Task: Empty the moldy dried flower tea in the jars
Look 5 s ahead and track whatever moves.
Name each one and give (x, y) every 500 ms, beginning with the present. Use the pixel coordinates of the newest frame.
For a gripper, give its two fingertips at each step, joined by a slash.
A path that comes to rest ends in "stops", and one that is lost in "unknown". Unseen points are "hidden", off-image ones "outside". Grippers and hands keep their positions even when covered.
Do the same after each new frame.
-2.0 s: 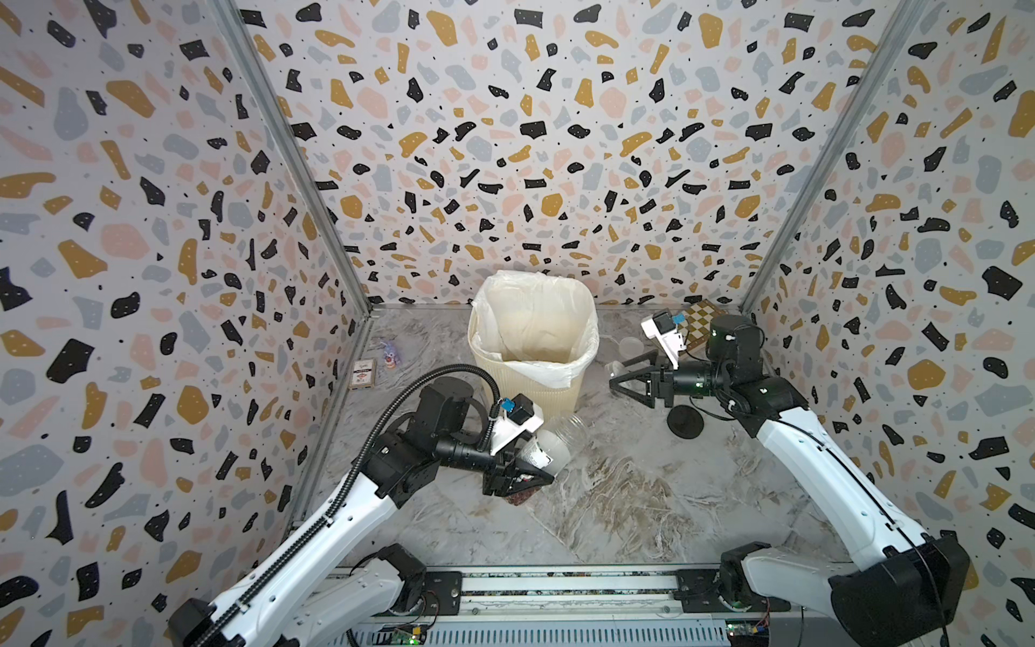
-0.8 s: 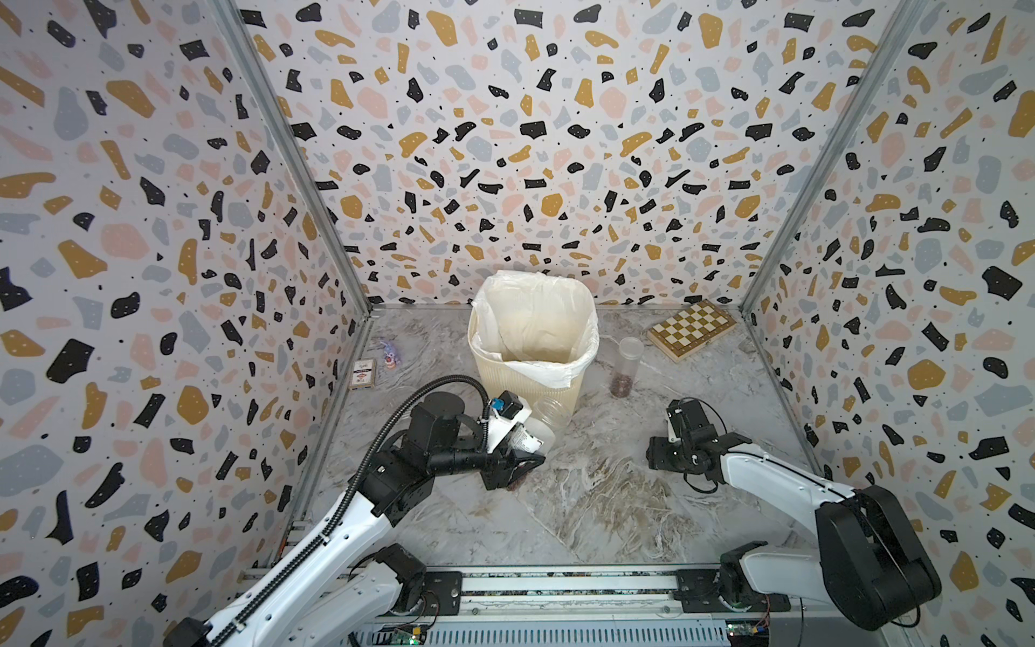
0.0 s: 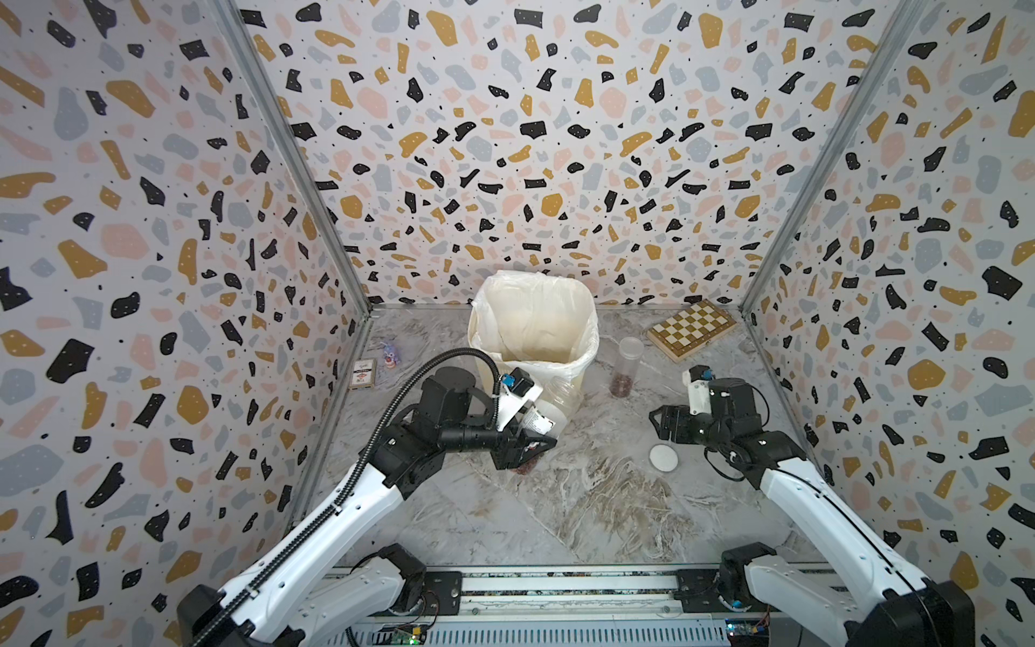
clear jar with flower label: (540, 424) (572, 408) (585, 372) (599, 374) (603, 370) (604, 368) (607, 365) (620, 367) (631, 383) (626, 384) (621, 385)
left gripper: (556, 442)/(532, 419) (587, 425)/(560, 404) (603, 385)/(576, 374) (610, 392)/(584, 379) (615, 391)/(584, 376) (624, 398)/(585, 375) (613, 391)/(578, 371) (585, 346)/(557, 332) (608, 351)/(600, 340) (603, 359)/(596, 349) (598, 366)/(593, 357)
right gripper: (652, 425)/(650, 411) (639, 396)/(657, 377) (627, 380)/(636, 361) (594, 368)/(614, 350) (589, 365)/(611, 347) (590, 363)/(612, 345) (598, 359)/(619, 343) (609, 362)/(633, 350) (615, 385)/(645, 375) (610, 392)/(640, 380) (606, 398)/(635, 385)

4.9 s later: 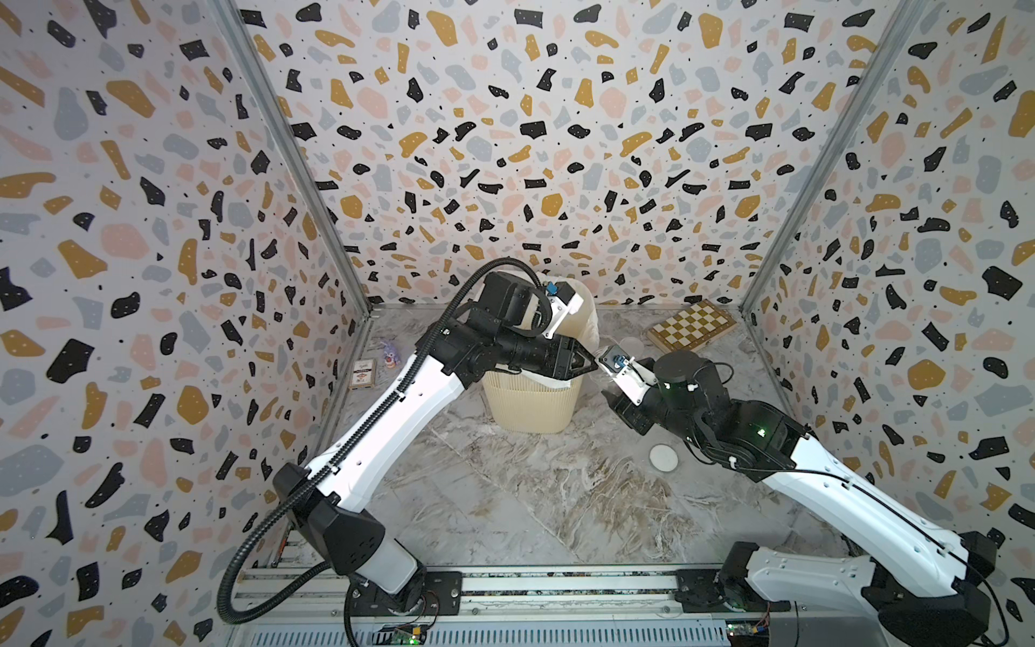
clear jar with flower label: (621, 385) (619, 385) (611, 393) (612, 389) (620, 373) (620, 341) (616, 302) (612, 262) (624, 261) (620, 267) (615, 266)
left gripper: (598, 366)/(593, 357) (595, 366)/(590, 357) (589, 366)/(584, 357) (587, 363)/(582, 355) (588, 353)/(584, 345) (586, 329)/(582, 321) (582, 297)/(578, 290) (578, 266)/(575, 260) (587, 268)/(584, 263) (583, 276)/(580, 270) (580, 280)/(576, 273)
right gripper: (606, 398)/(636, 385) (603, 400)/(632, 385) (597, 409)/(626, 393) (601, 407)/(629, 390) (623, 393)/(647, 376) (633, 369)/(652, 351) (636, 340)/(649, 320) (638, 311)/(647, 289) (629, 289)/(640, 262) (626, 285)/(636, 249) (621, 284)/(629, 247)

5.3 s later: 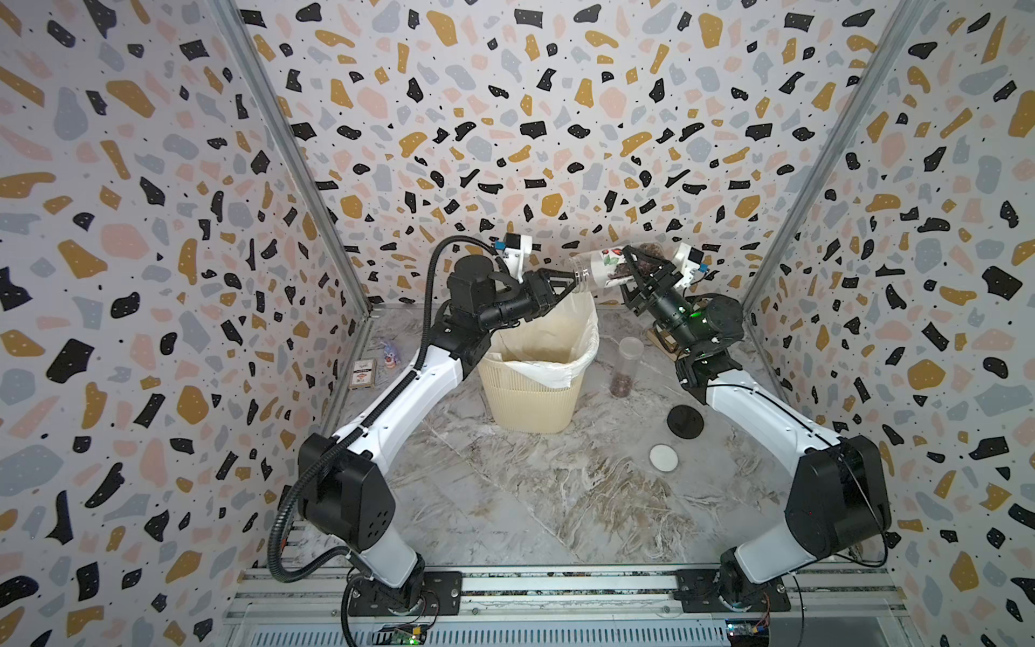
clear jar with flower label: (613, 265) (598, 270) (537, 293) (535, 296) (540, 296) (543, 299) (562, 295) (582, 282) (592, 274) stops
left gripper: (579, 281)/(576, 273) (526, 286)/(521, 280) (484, 312)/(479, 306) (477, 327)/(472, 322) (477, 329)/(472, 323) (477, 329)/(473, 323) (484, 316)/(480, 311) (523, 302)/(520, 295) (552, 293)/(549, 285) stops
right gripper: (619, 283)/(626, 247) (608, 280)/(608, 247) (540, 296)/(532, 275) (532, 307)/(519, 283) (540, 306)/(525, 283) (547, 305)/(531, 282) (572, 295)/(559, 273) (592, 284)/(582, 261) (601, 277)/(592, 254) stops

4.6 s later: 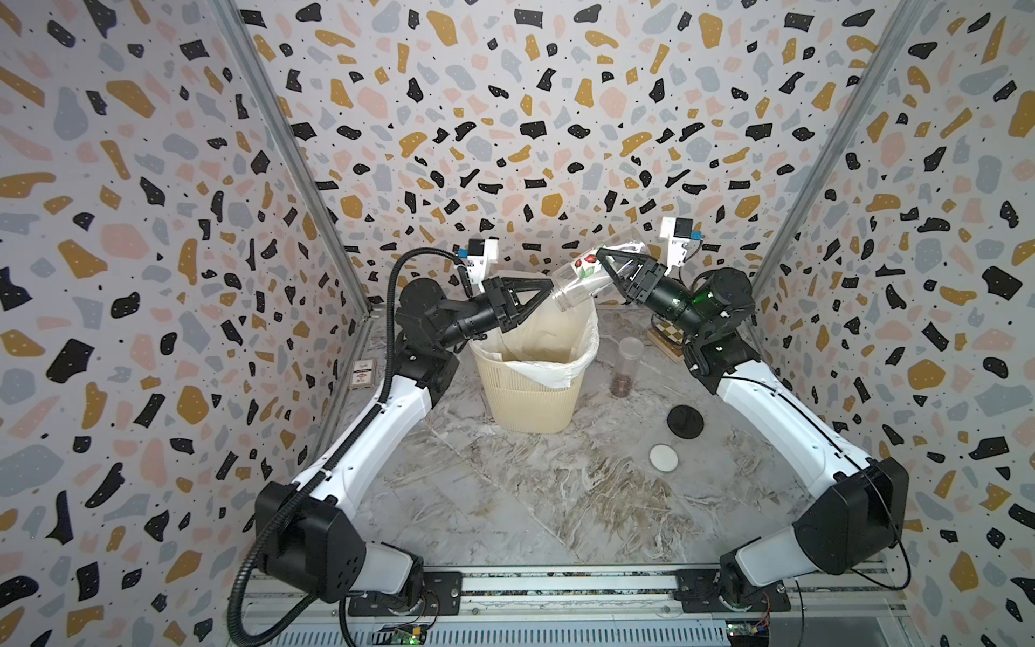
clear jar with flower label: (595, 272) (595, 270) (594, 271) (598, 275) (550, 261) (456, 260) (430, 331) (430, 397) (428, 411) (431, 427) (433, 436)
left gripper: (555, 288)/(551, 280) (555, 286)/(551, 280) (556, 285)/(553, 278) (558, 288)/(555, 281) (517, 273)/(514, 266) (434, 273)/(429, 267) (419, 336)/(414, 329) (430, 387)/(424, 380) (441, 400)/(434, 395) (443, 414)/(435, 411) (445, 420)/(435, 417)
right gripper: (605, 273)/(598, 249) (605, 272)/(598, 249) (610, 276)/(604, 256) (644, 272)/(639, 256) (659, 279)/(657, 266) (666, 291)/(664, 280) (664, 307)/(663, 298) (663, 322)/(665, 313) stops

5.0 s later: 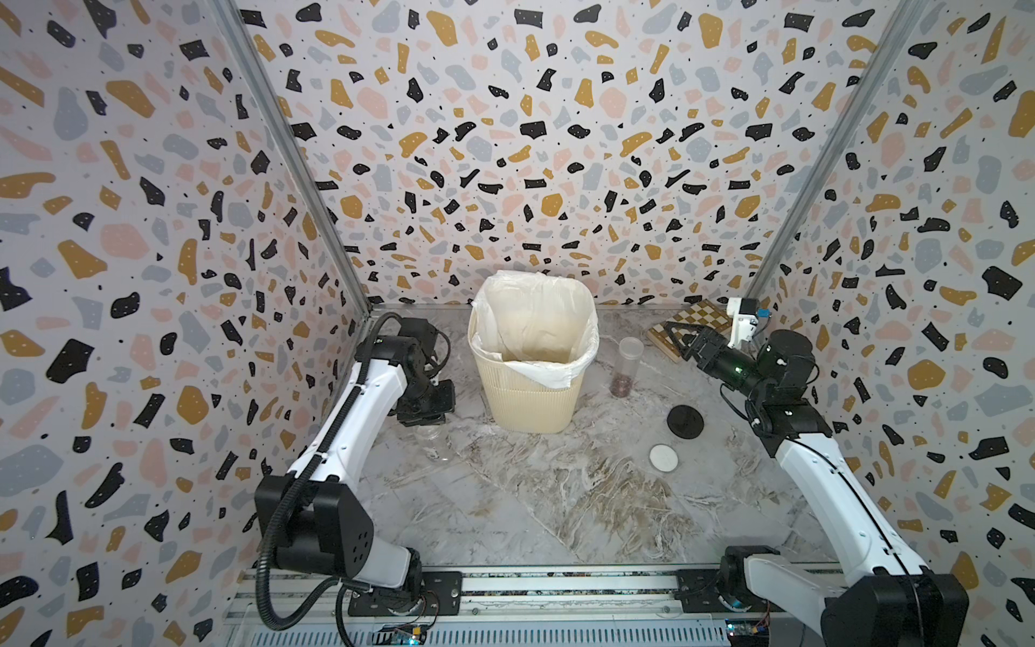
plain clear jar of flower tea: (626, 367) (626, 367) (626, 367) (626, 367) (626, 367) (626, 367) (625, 368) (629, 369) (632, 382) (616, 408) (595, 431)
left gripper: (445, 421)/(435, 417) (446, 417)/(432, 412) (446, 395)/(440, 380) (465, 397)/(457, 385) (474, 399)/(466, 390) (475, 398)/(467, 388) (475, 398)/(467, 388) (483, 400)/(476, 391) (511, 418)/(502, 408) (546, 436)/(532, 418) (577, 444)/(559, 416)
right gripper: (665, 330)/(668, 320) (665, 330)/(668, 320) (660, 333)/(665, 325) (636, 351)/(639, 338) (622, 354)/(625, 336) (610, 353)/(615, 332) (615, 355)/(618, 335) (625, 354)/(631, 336) (635, 364)/(647, 349) (625, 386)/(640, 370) (612, 405)/(628, 386)

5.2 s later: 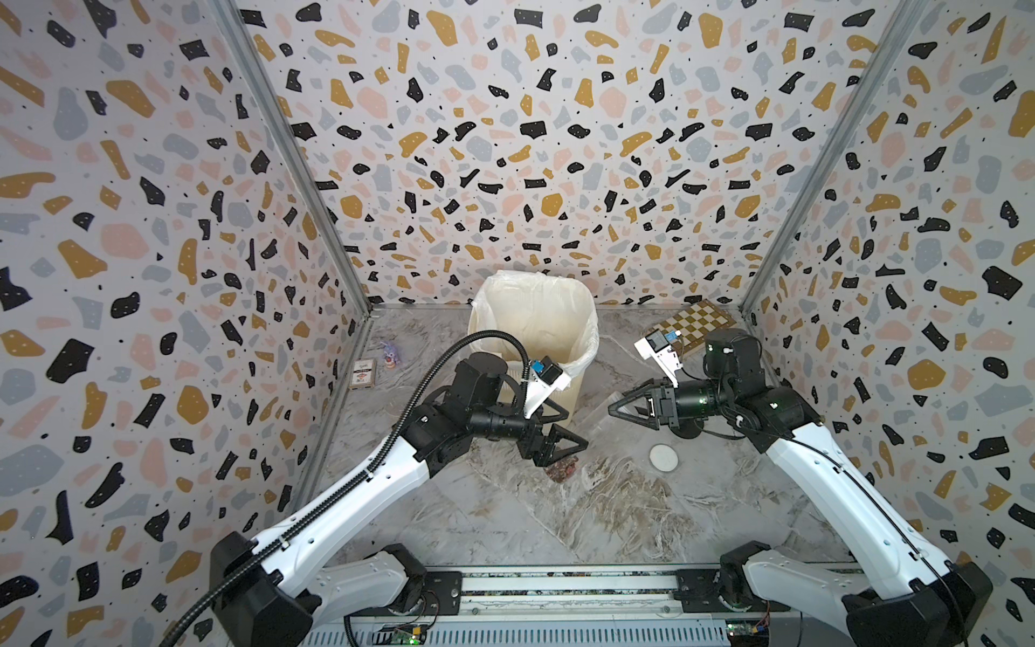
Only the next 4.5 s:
plain clear jar of flower tea: (589, 438) (585, 433) (581, 429) (579, 429) (577, 429) (575, 429) (573, 430) (571, 435) (568, 448) (553, 429)
left gripper: (587, 446)/(568, 416) (592, 450)/(568, 421) (597, 453)/(569, 425) (596, 451)/(568, 425) (594, 450)/(567, 426) (591, 452)/(565, 427) (589, 454)/(562, 428) (587, 460)/(561, 432) (587, 472)/(560, 440) (573, 449)/(546, 421)
right gripper: (608, 411)/(624, 391) (606, 408)/(620, 389) (603, 406)/(616, 387) (601, 405)/(612, 385) (599, 404)/(608, 384) (597, 404)/(604, 385) (595, 403)/(601, 386) (598, 410)/(599, 387) (608, 429)/(600, 388) (586, 396)/(594, 376)

